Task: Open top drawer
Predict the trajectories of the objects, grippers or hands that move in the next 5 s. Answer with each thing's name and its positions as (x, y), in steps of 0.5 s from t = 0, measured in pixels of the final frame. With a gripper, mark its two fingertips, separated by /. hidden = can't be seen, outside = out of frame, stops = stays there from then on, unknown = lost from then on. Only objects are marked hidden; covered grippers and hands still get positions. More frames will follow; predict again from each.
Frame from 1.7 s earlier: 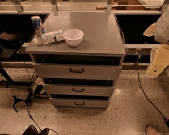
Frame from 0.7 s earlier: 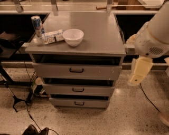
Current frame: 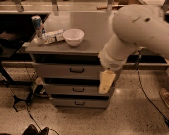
gray top drawer: (77, 67) (77, 67) (77, 67) (77, 67) (77, 67) (77, 67) (77, 68) (76, 69) (76, 71) (76, 72) (76, 73)
yellow two-finger gripper: (102, 92)/(99, 56) (91, 93)/(89, 59) (79, 94)/(79, 62) (77, 94)/(78, 63) (76, 93)/(77, 64) (76, 93)/(77, 64) (78, 96)/(78, 66) (79, 100)/(79, 69) (81, 104)/(81, 72) (82, 108)/(82, 75) (83, 110)/(82, 76)

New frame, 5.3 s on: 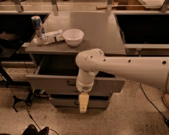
gray top drawer: (76, 74) (76, 75) (75, 77) (75, 78) (75, 78) (75, 78) (75, 78) stops
yellow two-finger gripper: (83, 112)/(83, 78) (83, 117)/(82, 81) (82, 122)/(81, 85) (78, 124)/(78, 85) (74, 125)/(74, 86) (71, 124)/(72, 85) (72, 118)/(73, 80) (74, 118)/(75, 81) (78, 119)/(78, 81) (80, 120)/(80, 82) (82, 121)/(82, 83)

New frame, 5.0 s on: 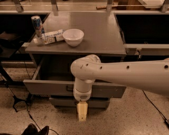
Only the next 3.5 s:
gray top drawer: (75, 76) (75, 78) (75, 79) stops
yellow two-finger gripper: (82, 121)/(82, 83) (85, 125)/(84, 86) (86, 127)/(84, 87) (86, 127)/(84, 88) (88, 128)/(87, 88) (88, 126)/(90, 85) (85, 117)/(92, 79) (83, 113)/(93, 76)

